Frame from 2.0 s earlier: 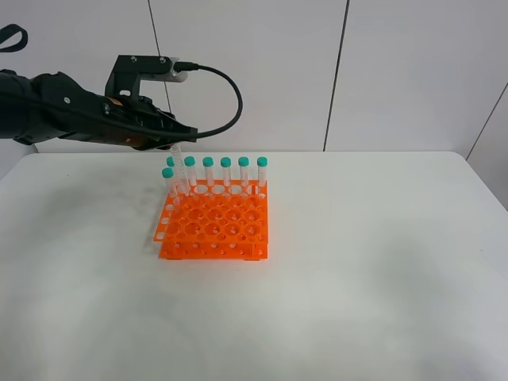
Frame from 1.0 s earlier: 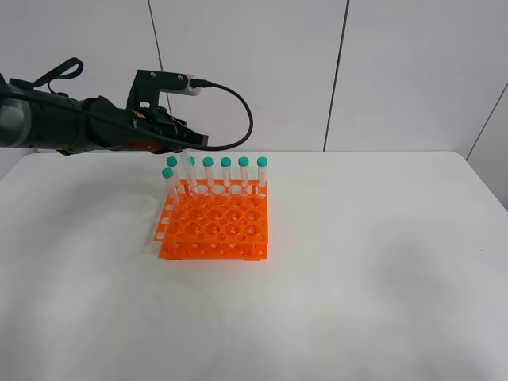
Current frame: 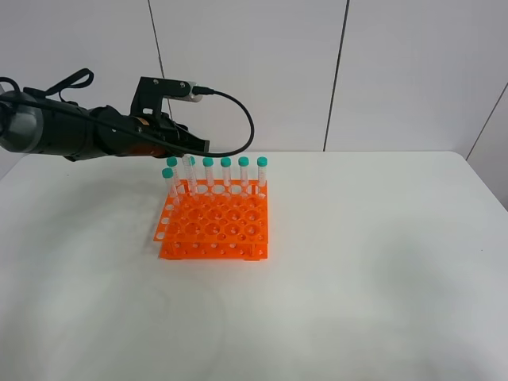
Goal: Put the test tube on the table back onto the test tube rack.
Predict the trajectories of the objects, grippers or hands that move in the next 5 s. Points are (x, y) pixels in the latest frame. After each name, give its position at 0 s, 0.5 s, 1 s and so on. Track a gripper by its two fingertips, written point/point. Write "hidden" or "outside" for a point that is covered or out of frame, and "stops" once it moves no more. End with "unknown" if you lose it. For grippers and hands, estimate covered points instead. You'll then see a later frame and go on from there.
clear test tube with green cap: (190, 174) (190, 178) (191, 182) (193, 184) (193, 190) (194, 194) (196, 192) (196, 192) (199, 194) stops
orange test tube rack: (214, 221) (214, 221) (214, 221) (218, 222) (219, 222) (221, 223) stops
black robot gripper: (185, 154)/(188, 148) (185, 160)/(188, 153) (186, 165)/(189, 158) (188, 168)/(191, 160) (189, 175)/(192, 167) (190, 180)/(193, 172) (192, 178)/(195, 170) (193, 178)/(196, 170) (196, 181)/(199, 173) (197, 183)/(200, 174) (198, 187)/(202, 174)

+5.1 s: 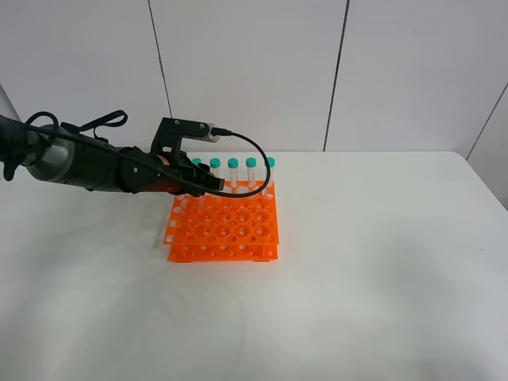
black robot gripper: (198, 188)/(202, 174) (198, 189)/(204, 171) (194, 182)/(201, 161) (187, 170)/(195, 146) (149, 163)/(156, 136) (111, 158)/(115, 132) (99, 165)/(98, 140) (68, 166)/(71, 135) (38, 177)/(43, 143) outside outside

